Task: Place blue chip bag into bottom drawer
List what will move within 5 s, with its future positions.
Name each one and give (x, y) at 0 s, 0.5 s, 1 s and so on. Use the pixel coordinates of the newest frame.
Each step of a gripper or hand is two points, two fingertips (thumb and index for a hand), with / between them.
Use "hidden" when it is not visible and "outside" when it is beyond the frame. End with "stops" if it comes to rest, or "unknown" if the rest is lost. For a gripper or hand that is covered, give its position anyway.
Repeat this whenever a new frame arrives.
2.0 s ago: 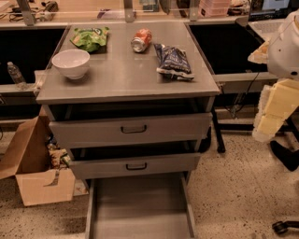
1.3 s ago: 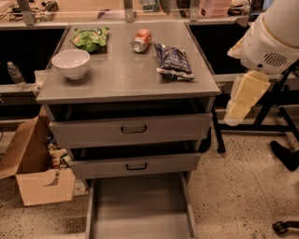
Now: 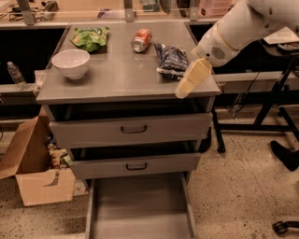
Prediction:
blue chip bag: (173, 62) (173, 62) (173, 62) (173, 62) (171, 60) (170, 51) (164, 46) (158, 56) (148, 78) (143, 98) (142, 104)
pink water bottle: hidden hidden hidden hidden hidden hidden (256, 136) (227, 149) (217, 156) stops
robot gripper: (179, 96)/(192, 52) (170, 82)/(192, 46) (165, 76)/(190, 48) (163, 73)/(184, 53) (168, 67)/(178, 57) (172, 53)/(178, 46) (169, 47)/(173, 41) (166, 56)/(169, 49) (162, 77)/(162, 70) (162, 96)/(160, 88) (162, 102)/(159, 95)
human hand: outside outside outside outside outside outside (279, 106)/(276, 116) (242, 118)/(241, 127) (228, 131)/(228, 138) (244, 125)/(241, 129) outside

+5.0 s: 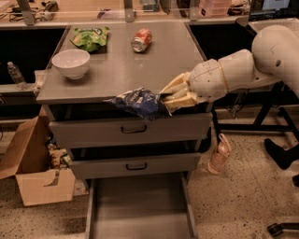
blue chip bag: (142, 104) (133, 130) (133, 167) (135, 192) (129, 196) (119, 204) (116, 211) (113, 211) (112, 213) (116, 212) (119, 211)
robot gripper: (162, 102)/(159, 95) (155, 128)/(151, 121) (155, 164)/(151, 158) (154, 189)/(150, 183) (148, 194)/(145, 188) (137, 204)/(135, 198) (133, 211)/(131, 206) (131, 214)/(129, 208) (129, 217)/(128, 212) (131, 218)/(131, 213) (132, 216)/(132, 211)

